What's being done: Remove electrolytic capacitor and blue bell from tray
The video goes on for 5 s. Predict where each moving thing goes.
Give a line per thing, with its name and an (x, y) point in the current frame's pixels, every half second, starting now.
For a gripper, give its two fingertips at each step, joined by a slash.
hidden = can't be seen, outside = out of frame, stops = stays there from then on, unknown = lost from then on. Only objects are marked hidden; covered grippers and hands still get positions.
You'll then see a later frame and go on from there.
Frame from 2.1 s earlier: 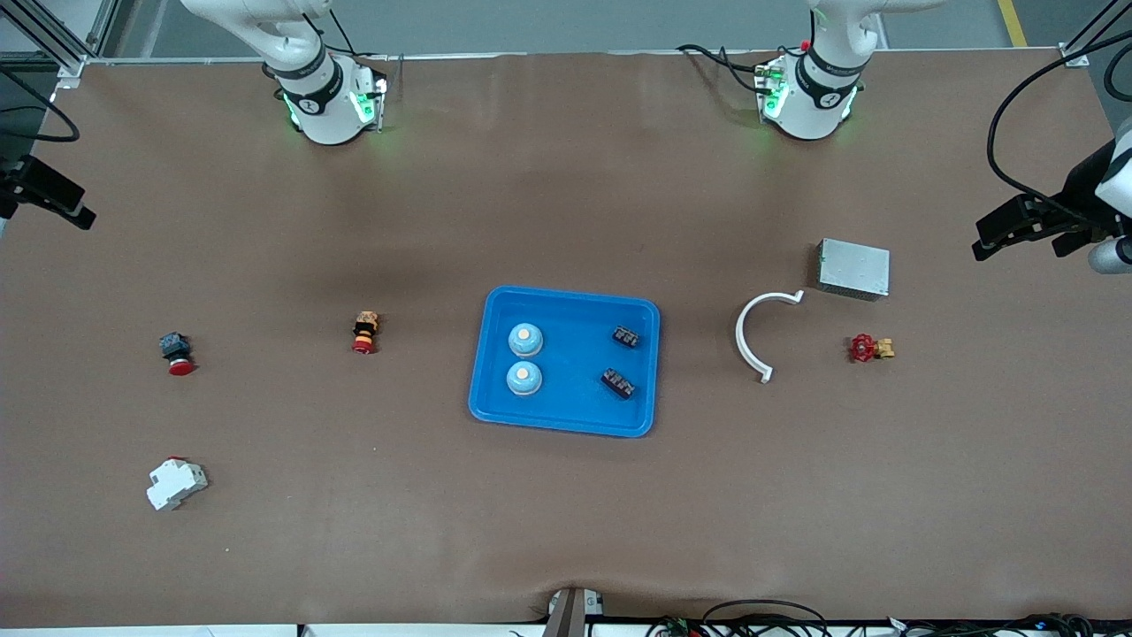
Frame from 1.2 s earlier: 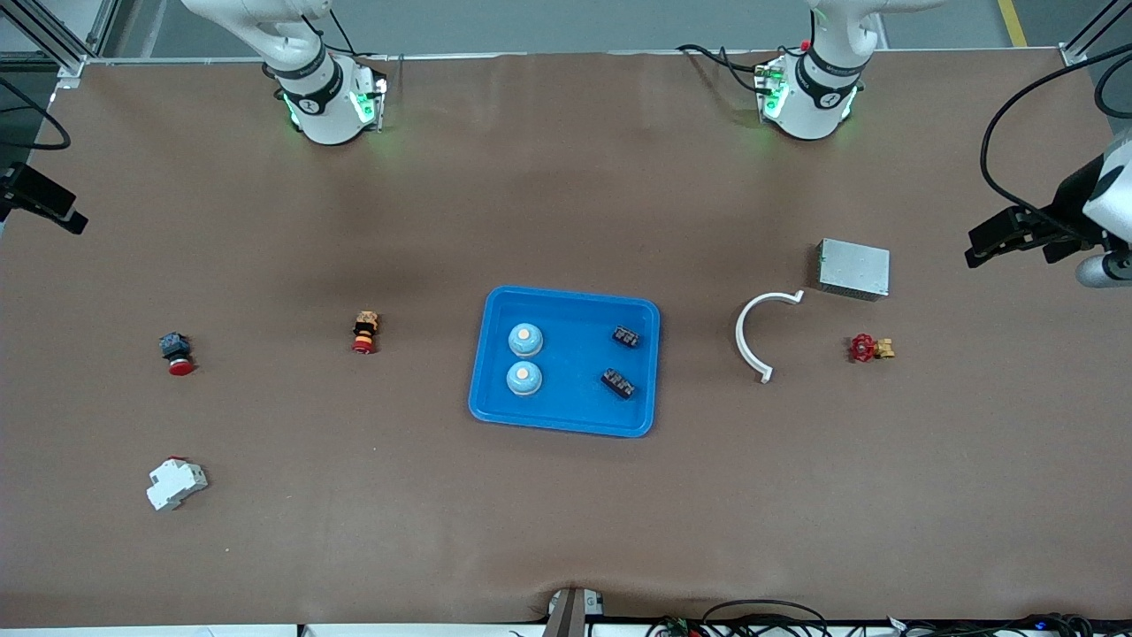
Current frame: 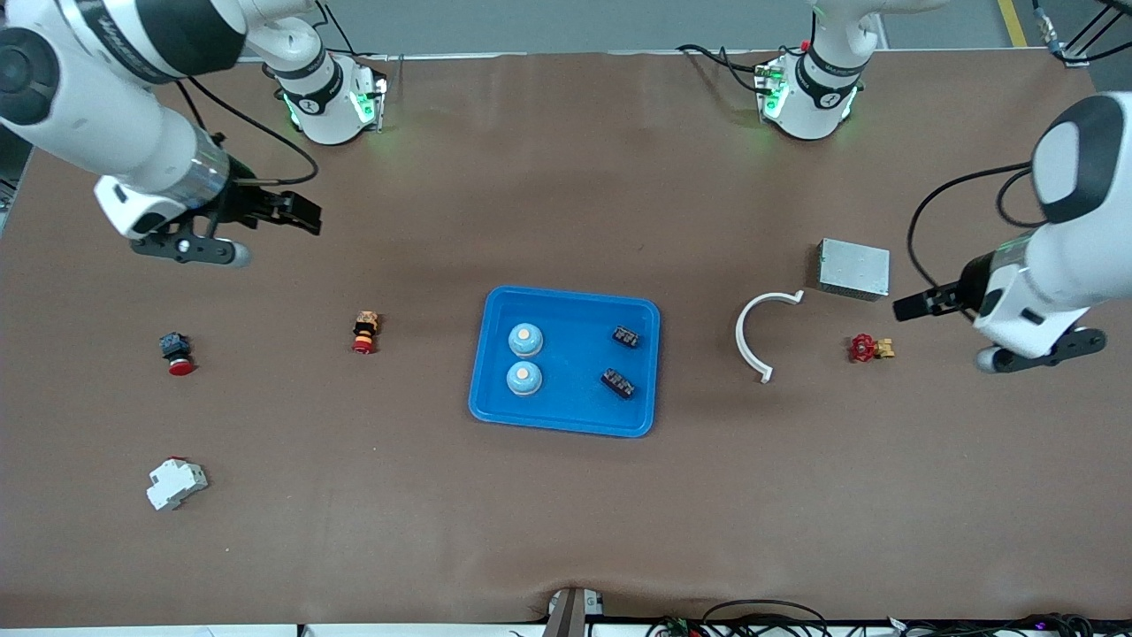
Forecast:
robot's left gripper: (898, 313)/(957, 299) (856, 372)/(906, 350) (826, 406)/(873, 379) (786, 403)/(827, 367) (712, 383)/(746, 342) (633, 380)/(662, 339) (615, 404)/(635, 361) (611, 406)/(629, 365) (612, 405)/(630, 365) (611, 403)/(629, 363) (614, 397)/(624, 376)
robot's right gripper: (258, 222)/(316, 228) (351, 228)/(404, 239) (393, 251)/(444, 261) (452, 251)/(501, 263) (495, 264)/(541, 278) (515, 284)/(558, 300) (503, 317)/(546, 333) (494, 330)/(537, 346) (495, 330)/(536, 346) (499, 331)/(540, 347) (503, 333)/(544, 350)

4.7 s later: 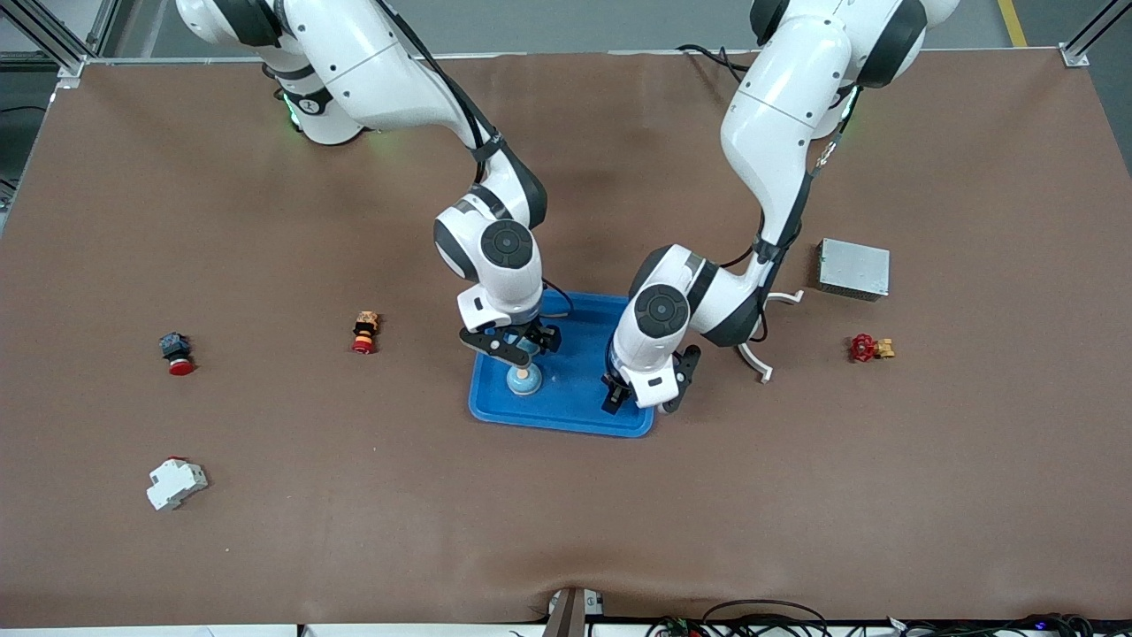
blue bell: (525, 338) (525, 338) (529, 333) (516, 326) (445, 322) (373, 310) (328, 299) (288, 310) (291, 313) (296, 320) (299, 325)
black electrolytic capacitor: (617, 382) (617, 384) (625, 389) (710, 372) (788, 370) (851, 363) (836, 356) (822, 359) (819, 362) hidden hidden
robot's left gripper: (611, 402)/(628, 365) (617, 396)/(623, 382) (627, 404)/(635, 389) (708, 384)/(721, 371) (780, 380)/(796, 371) (843, 373)/(859, 367) (832, 360)/(848, 357) (819, 365)/(835, 362) (818, 369)/(834, 367) (798, 369)/(837, 364) (767, 361)/(816, 351)
robot's right gripper: (501, 332)/(542, 349) (509, 336)/(541, 350) (522, 330)/(549, 341) (500, 320)/(530, 332) (429, 320)/(462, 327) (357, 307)/(391, 308) (314, 299)/(347, 295) (270, 315)/(302, 305) (275, 317)/(306, 308) (281, 322)/(311, 314) (283, 329)/(313, 322)

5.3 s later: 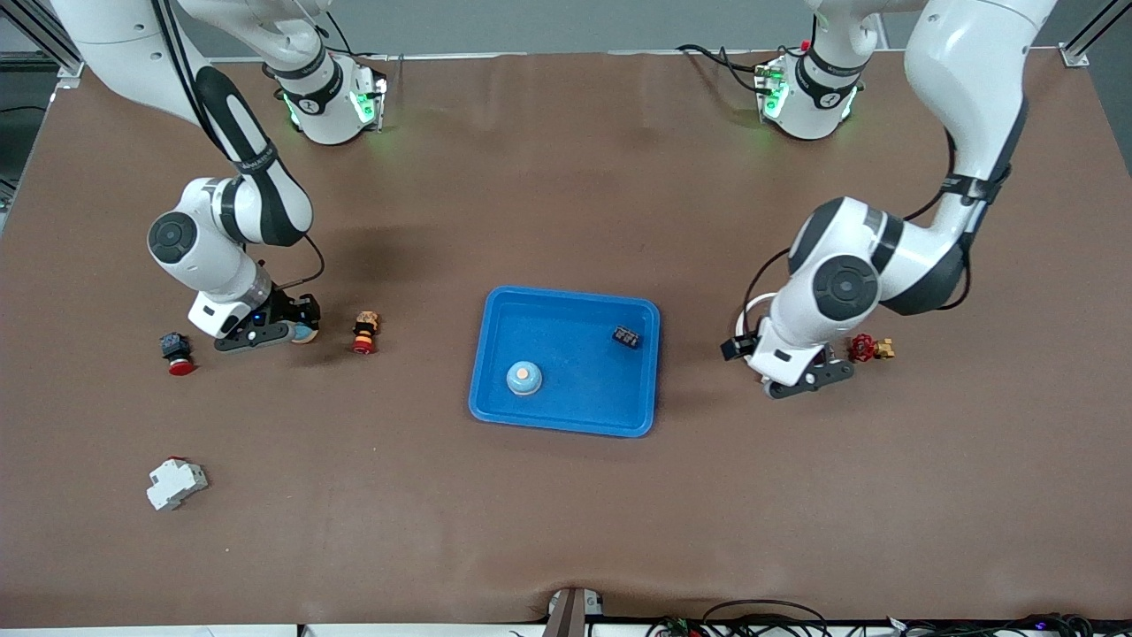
robot's left gripper: (738, 354)/(786, 339) (679, 351)/(721, 327) (655, 352)/(686, 314) (643, 350)/(667, 308) (606, 344)/(630, 304) (608, 353)/(630, 315) (611, 364)/(632, 326) (606, 362)/(627, 326) (612, 357)/(619, 343) (619, 358)/(627, 344) (689, 353)/(700, 337)
robot's right gripper: (284, 333)/(313, 326) (282, 335)/(312, 328) (268, 343)/(313, 333) (303, 346)/(348, 338) (386, 329)/(432, 330) (456, 328)/(500, 338) (490, 338)/(533, 355) (500, 354)/(542, 373) (502, 364)/(543, 383) (503, 367)/(543, 386) (510, 371)/(537, 385)

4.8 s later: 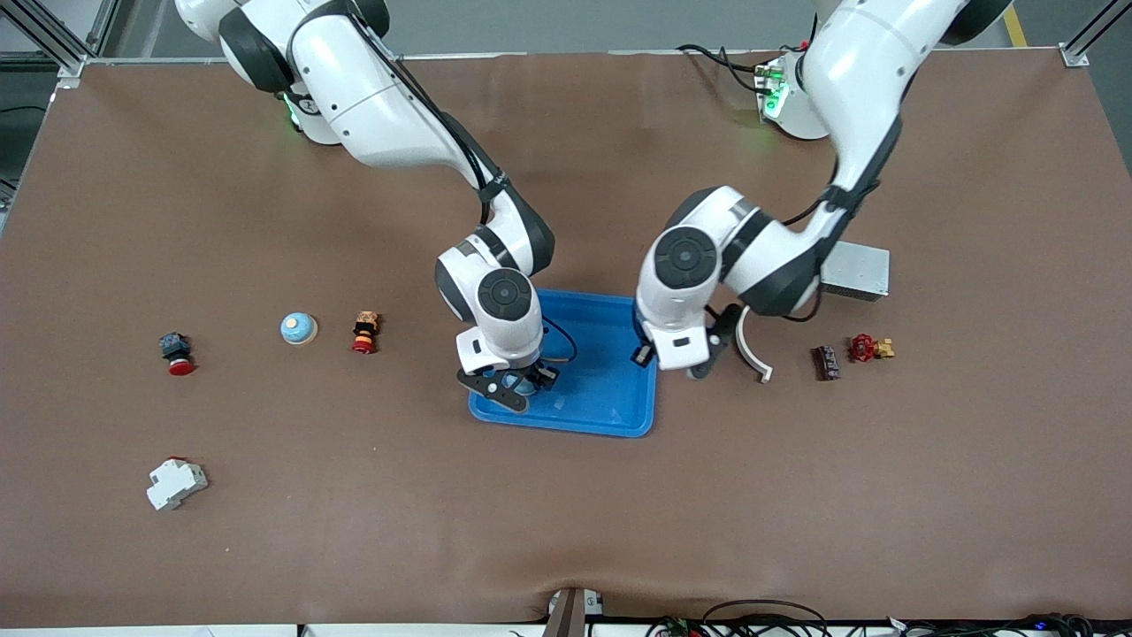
blue bell: (524, 377) (513, 379) (471, 377) (386, 368) (302, 371) (274, 389) (277, 397) stops
black electrolytic capacitor: hidden hidden (855, 351) (913, 343) (932, 355) (921, 360) (926, 358) (922, 359) stops
robot's left gripper: (647, 351)/(656, 336) (746, 360)/(759, 346) (847, 353)/(864, 345) (906, 343)/(925, 339) (930, 361)/(949, 358) (913, 366)/(931, 366) (920, 360)/(938, 361) (914, 361)/(931, 361) (910, 363)/(928, 363) stops
robot's right gripper: (510, 371)/(538, 385) (501, 368)/(528, 383) (459, 365)/(490, 376) (365, 363)/(400, 363) (286, 372)/(319, 365) (253, 391)/(285, 382) (260, 402)/(291, 393) stops

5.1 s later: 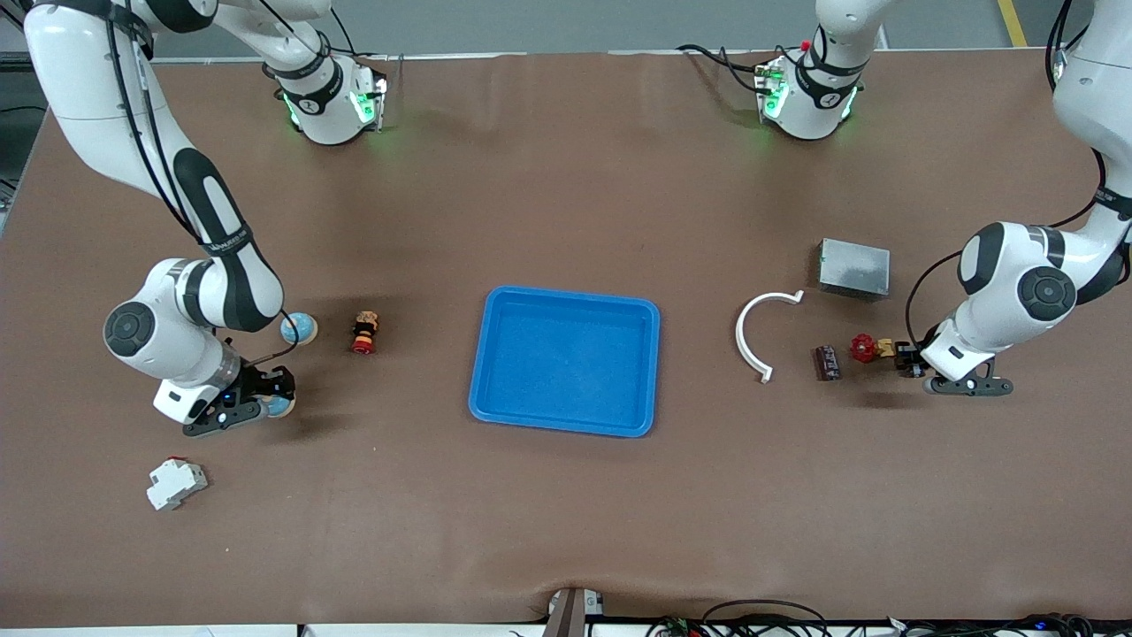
robot's left gripper: (901, 365)/(922, 366) (895, 367)/(942, 368) (910, 363)/(962, 364) (949, 359)/(1005, 354) (999, 318)/(1062, 312) (1024, 276)/(1093, 269) (1031, 275)/(1099, 267) (1028, 275)/(1097, 268) (1015, 275)/(1085, 270) (1003, 285)/(1073, 278) (997, 276)/(1069, 267)
robot's right gripper: (258, 405)/(288, 396) (252, 406)/(297, 392) (254, 398)/(299, 384) (251, 354)/(302, 348) (198, 291)/(260, 289) (136, 214)/(207, 213) (13, 202)/(98, 199) outside/(78, 192) outside/(64, 192) outside/(68, 194) outside/(72, 196)

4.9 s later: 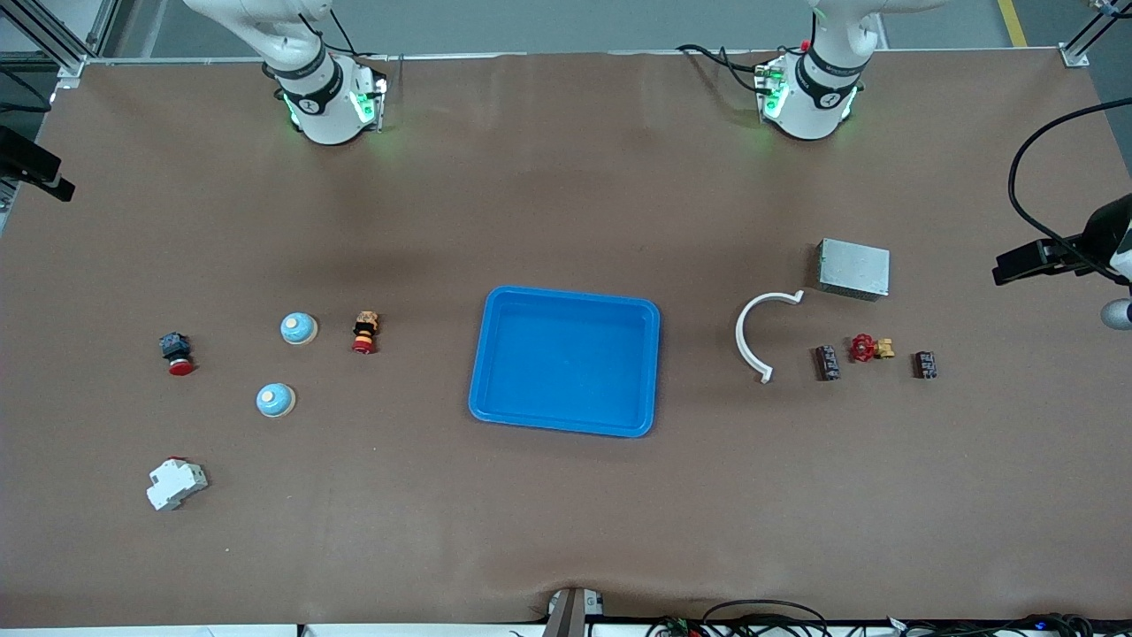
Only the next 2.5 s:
robot's left gripper: (998, 279)/(1071, 270) (995, 268)/(1067, 259) (992, 237)/(1063, 230) (971, 235)/(1039, 229) stops

